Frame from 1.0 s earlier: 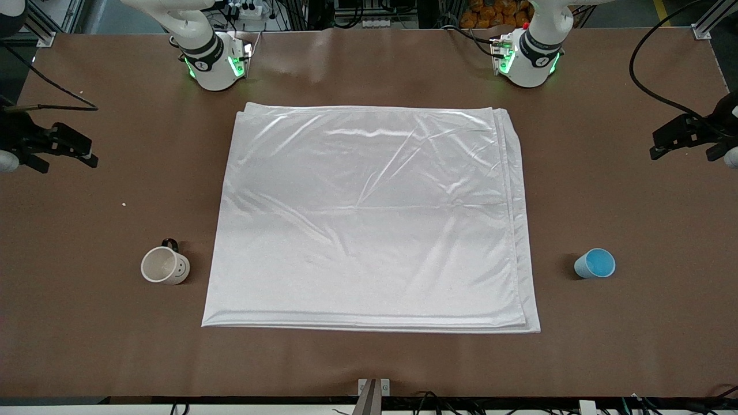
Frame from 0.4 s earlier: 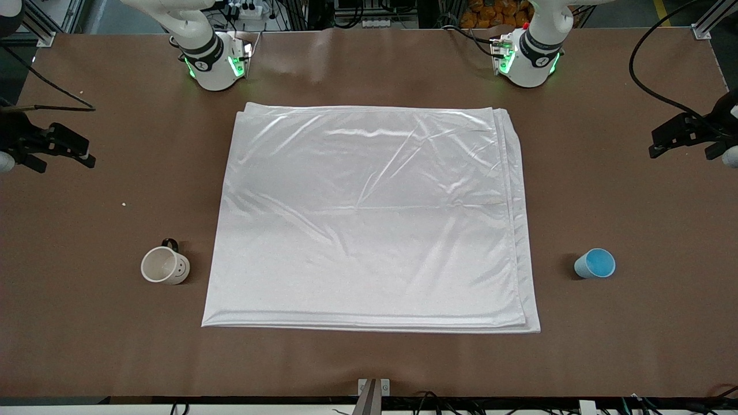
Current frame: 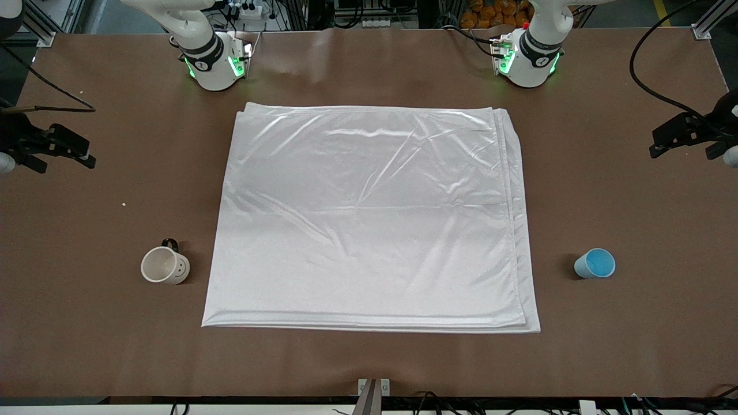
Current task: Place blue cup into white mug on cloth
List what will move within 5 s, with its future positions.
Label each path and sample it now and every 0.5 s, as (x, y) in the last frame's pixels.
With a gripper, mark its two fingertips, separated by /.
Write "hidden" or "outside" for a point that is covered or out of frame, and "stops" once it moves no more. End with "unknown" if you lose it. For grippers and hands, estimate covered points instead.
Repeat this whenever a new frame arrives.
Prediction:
white mug: (165, 264) (165, 264) (165, 264) (165, 264) (165, 264) (164, 267) (171, 268) (216, 257) (302, 240) (354, 233) (376, 228)
blue cup: (595, 264) (595, 264) (595, 264) (595, 264) (595, 264) (595, 265) (599, 271) (600, 274) (592, 270) (549, 261) (519, 244)
left gripper: (93, 166)/(95, 158) (112, 174)/(112, 166) (134, 202)/(134, 194) (166, 228)/(166, 220) (176, 251)/(180, 241) (173, 256)/(176, 247) (178, 255)/(184, 247) (222, 241)/(229, 233) (308, 225)/(314, 216) (359, 224)/(363, 214) (379, 219)/(383, 210)
right gripper: (649, 148)/(652, 157) (646, 176)/(646, 184) (628, 226)/(628, 234) (612, 247)/(613, 255) (607, 262)/(608, 269) (602, 265)/(603, 271) (605, 268)/(607, 273) (605, 268)/(607, 274) (596, 264)/(598, 270) (549, 255)/(551, 262) (515, 241)/(519, 248)

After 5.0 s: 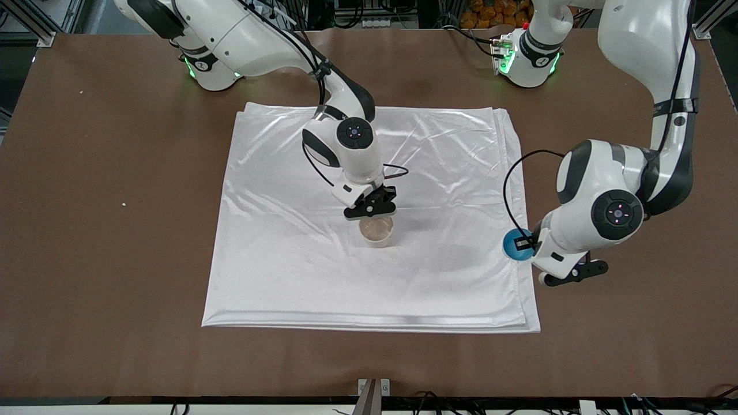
blue cup: (519, 244) (483, 231) (449, 217) (403, 212) (378, 216) (378, 224) (383, 233) stops
left gripper: (379, 219)/(383, 210) (375, 205)/(380, 197) (359, 176)/(364, 169) (250, 177)/(256, 168) (140, 196)/(144, 187) (104, 209)/(106, 201) (110, 214)/(112, 206) (107, 219)/(110, 211) stops
right gripper: (515, 241)/(519, 248) (478, 228)/(482, 235) (443, 214)/(446, 221) (397, 206)/(401, 213) (372, 208)/(375, 215) (370, 214)/(375, 221) (376, 224)/(381, 229) (371, 213)/(376, 224) (375, 221)/(379, 231) (407, 241)/(410, 252) (500, 271)/(506, 281)

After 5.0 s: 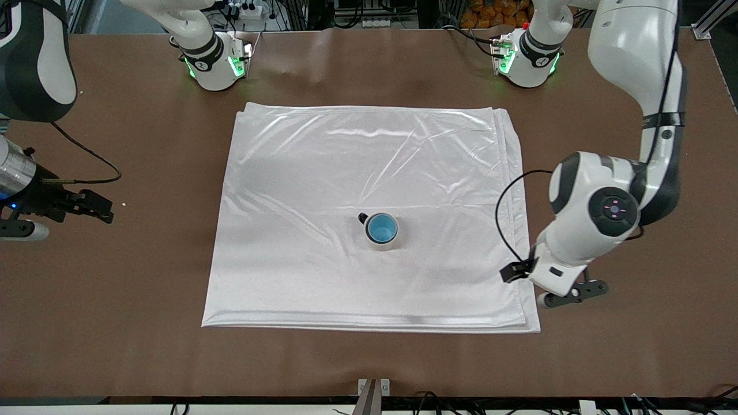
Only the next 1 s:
right gripper: (500, 271)/(506, 281) (555, 274)/(559, 285) (623, 257)/(626, 267)

